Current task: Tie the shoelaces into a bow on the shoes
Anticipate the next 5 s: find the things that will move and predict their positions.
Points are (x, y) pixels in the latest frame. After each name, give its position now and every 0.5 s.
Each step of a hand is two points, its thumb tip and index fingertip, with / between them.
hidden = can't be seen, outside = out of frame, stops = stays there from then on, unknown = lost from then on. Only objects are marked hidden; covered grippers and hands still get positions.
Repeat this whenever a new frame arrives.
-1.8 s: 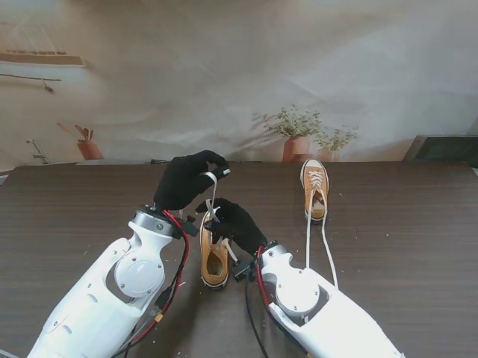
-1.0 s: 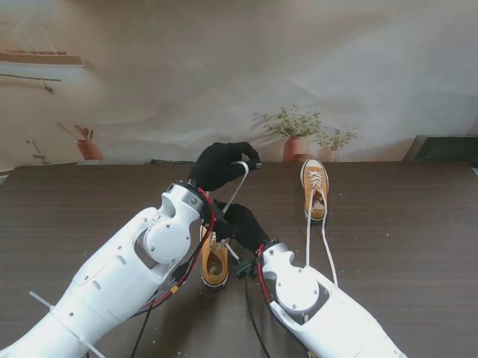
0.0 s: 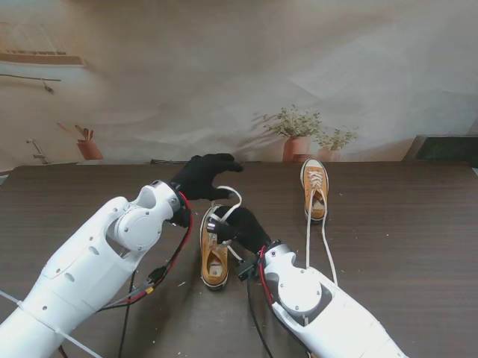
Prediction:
white shoelace: (225, 220) (214, 222) (221, 213) (229, 208) (232, 217) (229, 216) (226, 217) (220, 212) (218, 215) (217, 225) (216, 235)
left black-gloved robot hand: (232, 195)/(242, 169) (202, 209)/(214, 178) (232, 169)/(235, 142) (259, 152)/(260, 125) (251, 182)/(267, 155) (236, 174)/(252, 157) (221, 181)/(236, 164) (206, 166)/(223, 153) (199, 161)/(210, 146) (187, 168)/(197, 153) (176, 175)/(184, 160)

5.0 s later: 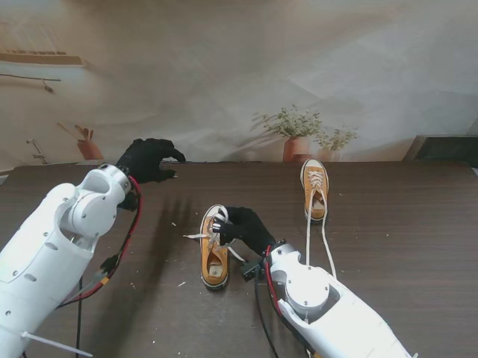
white shoelace: (216, 235) (216, 235) (216, 234) (216, 234) (214, 233) (212, 232) (209, 231) (208, 229) (208, 228) (206, 226) (204, 223)
left black-gloved robot hand: (176, 175)/(184, 160) (183, 199)/(190, 182) (191, 222)/(195, 205) (198, 238)/(200, 222) (200, 232)/(201, 219) (201, 226)/(202, 217) (183, 221)/(189, 211) (174, 220)/(179, 209) (179, 223)/(184, 212) (185, 215)/(192, 208) (187, 206)/(194, 203)

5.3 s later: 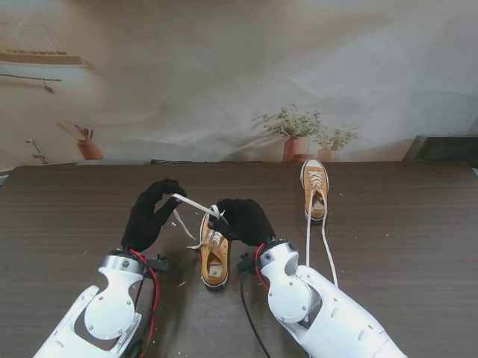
white shoelace: (200, 221) (201, 227) (205, 234) (206, 238) (205, 240) (206, 239) (207, 238) (208, 237) (209, 237) (208, 239) (207, 241)
left black-gloved robot hand: (179, 198)/(186, 195) (180, 222)/(182, 214) (187, 264)/(183, 234) (177, 262)/(173, 240) (189, 261)/(194, 244) (194, 258)/(199, 242) (200, 251)/(202, 234) (206, 245)/(204, 226) (211, 243)/(205, 226) (205, 244)/(202, 230) (198, 244)/(197, 235)

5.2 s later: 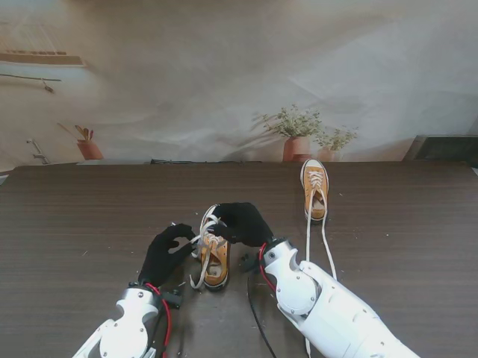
white shoelace: (206, 242) (207, 243) (208, 245) (209, 247) (209, 248) (210, 248) (208, 250) (208, 251) (208, 251) (207, 252) (203, 253)
left black-gloved robot hand: (195, 245)/(195, 237) (198, 247)/(197, 238) (203, 252)/(202, 241) (205, 259)/(207, 246) (203, 267)/(210, 254) (208, 273)/(215, 257) (202, 277)/(207, 254) (202, 277)/(211, 260) (212, 281)/(222, 265) (213, 285)/(222, 265) (207, 285)/(213, 261)
right black-gloved robot hand: (208, 229)/(213, 215) (208, 229)/(213, 215) (208, 229)/(213, 215) (207, 230)/(211, 216) (205, 231)/(208, 219) (203, 233)/(205, 222) (202, 234)/(204, 223) (198, 237)/(200, 227) (197, 239)/(198, 228) (194, 242)/(196, 231) (192, 242)/(194, 232)

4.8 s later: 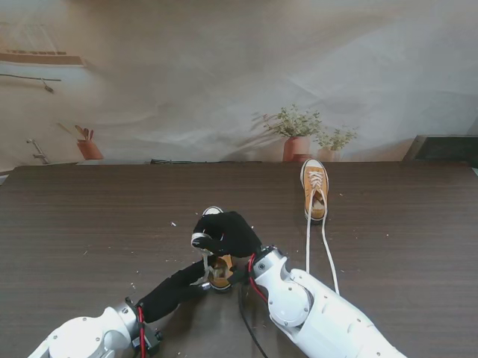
white shoelace: (204, 253) (202, 253) (200, 252) (198, 246) (197, 240) (198, 242) (198, 243) (199, 245) stops
left black-gloved robot hand: (208, 286)/(214, 262) (205, 283)/(211, 259) (203, 266)/(203, 250) (196, 253)/(193, 235) (190, 247)/(189, 224) (196, 250)/(197, 228) (197, 251)/(197, 232) (196, 249)/(193, 236) (194, 248)/(188, 237) (193, 248)/(186, 238) (191, 248)/(184, 238)
right black-gloved robot hand: (193, 242)/(195, 232) (191, 243)/(194, 233) (192, 245)/(195, 235) (196, 247)/(197, 237) (197, 248)/(200, 237) (195, 251)/(199, 238) (195, 253)/(199, 239) (197, 252)/(199, 239) (201, 248)/(205, 238) (201, 251)/(208, 241) (202, 255)/(211, 245)

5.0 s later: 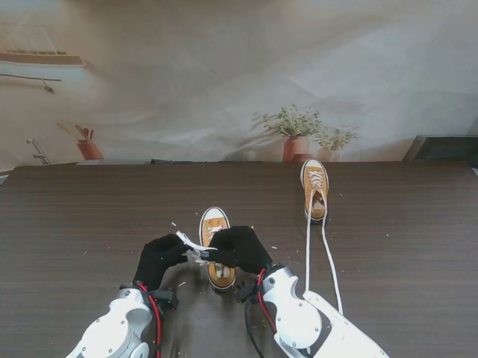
white shoelace: (198, 248) (199, 248) (200, 246) (200, 244) (200, 242) (201, 241) (203, 240) (211, 247) stops
left black-gloved robot hand: (191, 248)/(184, 238) (190, 247)/(181, 237) (188, 248)/(178, 238) (185, 249)/(176, 240) (184, 251)/(173, 242) (181, 249)/(171, 242) (177, 244)/(169, 238) (171, 242)/(165, 237) (176, 249)/(181, 242) (188, 245)/(192, 232) (196, 246)/(199, 232)
right black-gloved robot hand: (202, 255)/(211, 245) (205, 254)/(214, 244) (208, 247)/(215, 239) (211, 240)/(217, 234) (212, 237)/(218, 230) (217, 235)/(223, 229) (225, 234)/(231, 228) (231, 232)/(238, 227) (230, 233)/(237, 227) (227, 234)/(233, 228) (225, 235)/(231, 229)

